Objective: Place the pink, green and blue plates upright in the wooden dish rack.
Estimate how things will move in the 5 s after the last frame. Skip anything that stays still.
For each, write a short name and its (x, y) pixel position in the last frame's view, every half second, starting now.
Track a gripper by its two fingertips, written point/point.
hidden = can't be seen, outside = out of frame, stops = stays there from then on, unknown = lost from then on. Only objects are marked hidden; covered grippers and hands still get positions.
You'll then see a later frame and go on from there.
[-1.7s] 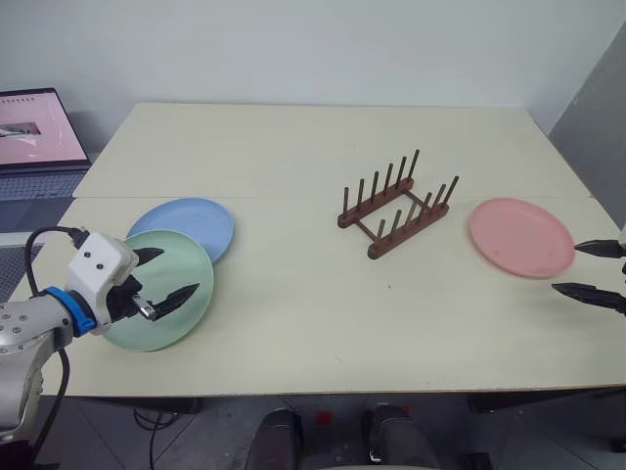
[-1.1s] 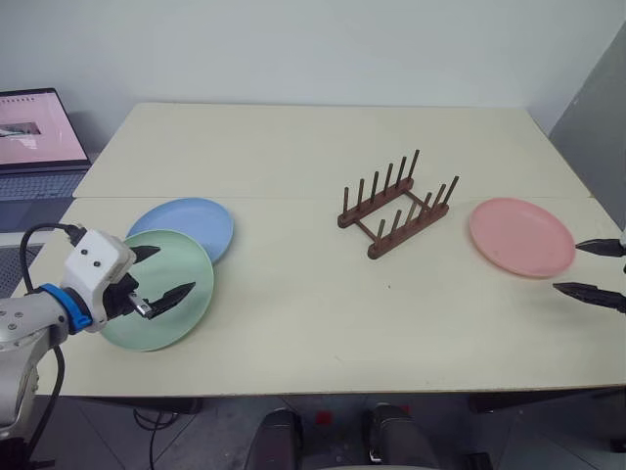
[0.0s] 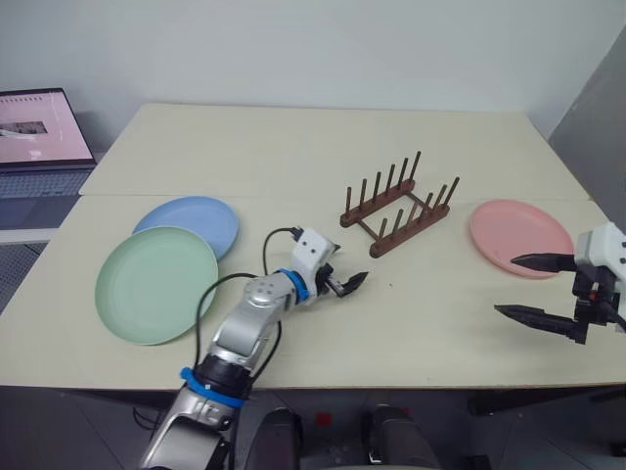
wooden dish rack: (397, 211) (395, 220) (394, 230) (400, 248) (421, 266) (433, 276) (433, 273) (431, 266) (426, 252) (423, 246) (421, 243)
left gripper: (341, 247)/(369, 272) (346, 253)/(366, 275) (350, 260)/(363, 278) (356, 272)/(360, 290) (366, 278)/(369, 306) (367, 285)/(370, 319) (381, 297)/(384, 312) (388, 297)/(391, 302) (383, 280)/(386, 285) (383, 281)/(386, 285) (383, 286)/(386, 289)
right gripper: (510, 260)/(494, 306) (512, 267)/(494, 312) (514, 273)/(494, 318) (514, 282)/(493, 327) (517, 286)/(497, 332) (516, 291)/(500, 332) (501, 305)/(494, 323) (490, 307)/(488, 311) (483, 293)/(481, 297) (474, 289)/(472, 293) (461, 277)/(459, 281)

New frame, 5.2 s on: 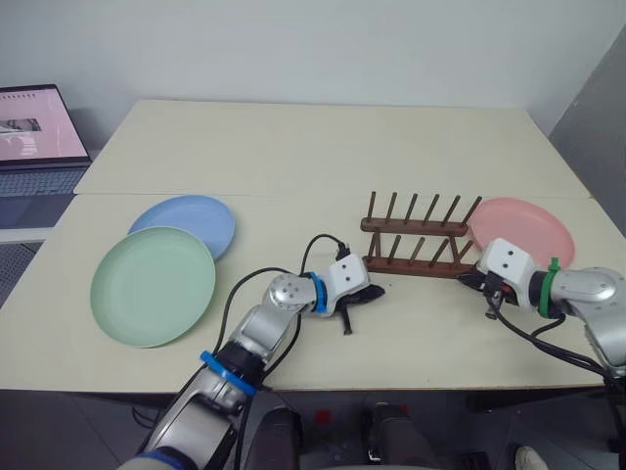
pink plate: (522, 238) (522, 238) (519, 236) (513, 206) (506, 176) (501, 176) (496, 195) (492, 214) (479, 210) (490, 212) (490, 212)
left gripper: (382, 288)/(385, 292) (349, 253)/(359, 296) (398, 230)/(403, 294) (388, 224)/(393, 286) (378, 217)/(383, 278) (377, 214)/(382, 274) (382, 210)/(387, 271) (387, 207)/(393, 268) (291, 170)/(324, 212) (69, 233)/(68, 273) (123, 301)/(115, 320)
right gripper: (459, 275)/(457, 279) (518, 240)/(499, 283) (507, 253)/(493, 267) (509, 221)/(502, 232) (510, 189)/(511, 197) (511, 180)/(516, 186) (509, 181)/(514, 188) (508, 183)/(513, 189) (541, 149)/(510, 193) (410, 196)/(407, 255) (382, 201)/(390, 265)

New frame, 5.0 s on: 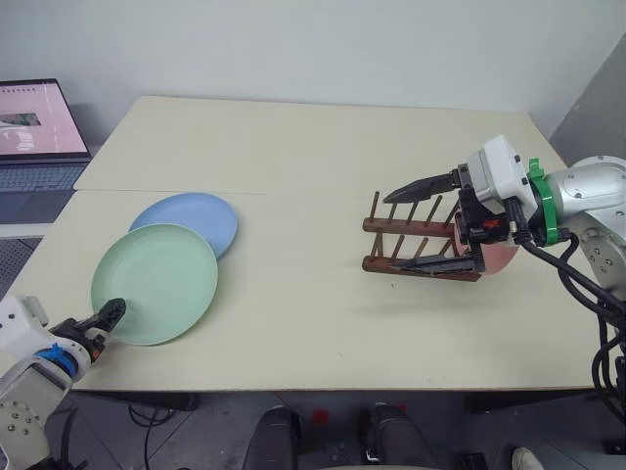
green plate: (154, 285) (172, 279) (244, 213) (318, 146) (312, 149) (342, 120) (412, 124) (449, 165) (445, 192) (436, 202) (438, 208)
blue plate: (182, 235) (183, 228) (179, 232) (176, 236) (176, 236) (176, 236) (176, 236) (176, 236) (174, 237) (168, 238) (173, 237)
left gripper: (123, 301)/(115, 320) (124, 293)/(125, 306) (191, 222)/(194, 234) (264, 150)/(267, 162) (261, 153)/(264, 164) (250, 154)/(266, 171) (304, 179)/(321, 211) (358, 202)/(366, 242) (355, 205)/(366, 247) (323, 194)/(343, 236) (204, 209)/(213, 245)
right gripper: (382, 201)/(390, 265) (382, 200)/(389, 265) (354, 189)/(359, 249) (326, 171)/(331, 223) (322, 185)/(327, 204) (351, 161)/(346, 169) (413, 150)/(411, 158) (444, 174)/(448, 181) (452, 178)/(445, 192) (472, 145)/(437, 176) (426, 150)/(395, 201)

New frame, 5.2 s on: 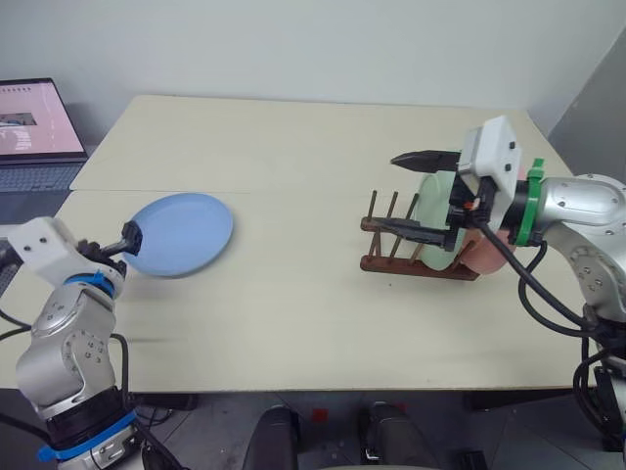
blue plate: (178, 235) (212, 209) (250, 179) (285, 154) (302, 149) (295, 146) (325, 102) (358, 83) (393, 153) (389, 176) (385, 200)
left gripper: (133, 222)/(132, 254) (169, 217)/(169, 237) (209, 195)/(210, 210) (245, 176)/(248, 187) (260, 170)/(263, 181) (253, 171)/(257, 185) (268, 182)/(283, 210) (286, 192)/(308, 232) (313, 197)/(327, 244) (316, 197)/(330, 245) (319, 198)/(334, 246)
right gripper: (390, 162)/(369, 221) (363, 170)/(352, 227) (337, 177)/(331, 234) (313, 183)/(313, 234) (300, 187)/(304, 214) (299, 202)/(304, 208) (324, 139)/(329, 146) (354, 101)/(358, 108) (394, 151)/(398, 158) stops

